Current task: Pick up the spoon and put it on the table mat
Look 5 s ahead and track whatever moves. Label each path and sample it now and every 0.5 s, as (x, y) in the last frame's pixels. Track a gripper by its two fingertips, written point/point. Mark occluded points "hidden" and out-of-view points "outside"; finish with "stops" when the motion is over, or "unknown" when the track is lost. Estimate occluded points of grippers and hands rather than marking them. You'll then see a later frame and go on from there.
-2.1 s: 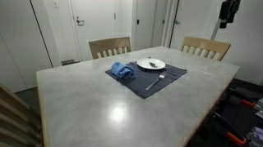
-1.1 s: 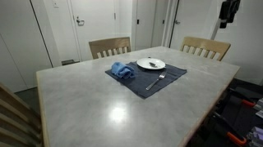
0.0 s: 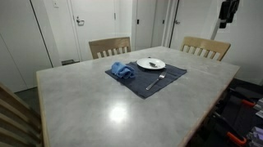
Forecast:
gripper: (229, 23)/(223, 28) (215, 26)/(212, 31) (197, 31)/(197, 36) (194, 32)/(194, 38) (176, 24)/(177, 31) (168, 32)/(169, 38) (167, 33)/(168, 39) (167, 34)/(168, 41) (166, 41)/(167, 47) (165, 49)/(167, 55) (164, 53)/(165, 60)

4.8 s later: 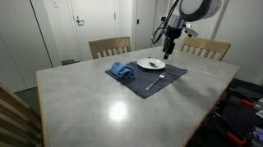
gripper: (164, 52)/(165, 59) (164, 55)/(164, 62) (161, 58)/(160, 64) (160, 61)/(159, 67) (160, 61)/(158, 67) (160, 61)/(159, 67) (160, 62)/(158, 68) (160, 63)/(159, 68) (160, 64)/(159, 68) (160, 67)/(160, 68) (160, 67)/(160, 67)

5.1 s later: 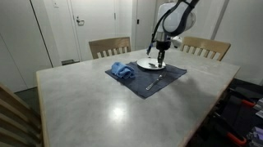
metal spoon: (160, 67) (160, 61) (161, 54) (155, 54) (147, 58) (147, 63) (150, 67) (152, 71) (155, 75) (151, 74) (151, 77)
gripper: (160, 67)/(160, 67) (159, 61)/(159, 62) (159, 55)/(159, 55) (155, 53)/(155, 54) (146, 58)/(146, 59) (146, 63)/(147, 64) (148, 70)/(149, 71) (151, 74)/(152, 75) (151, 77)/(152, 77) (148, 75)/(149, 75) (148, 78)/(149, 78)

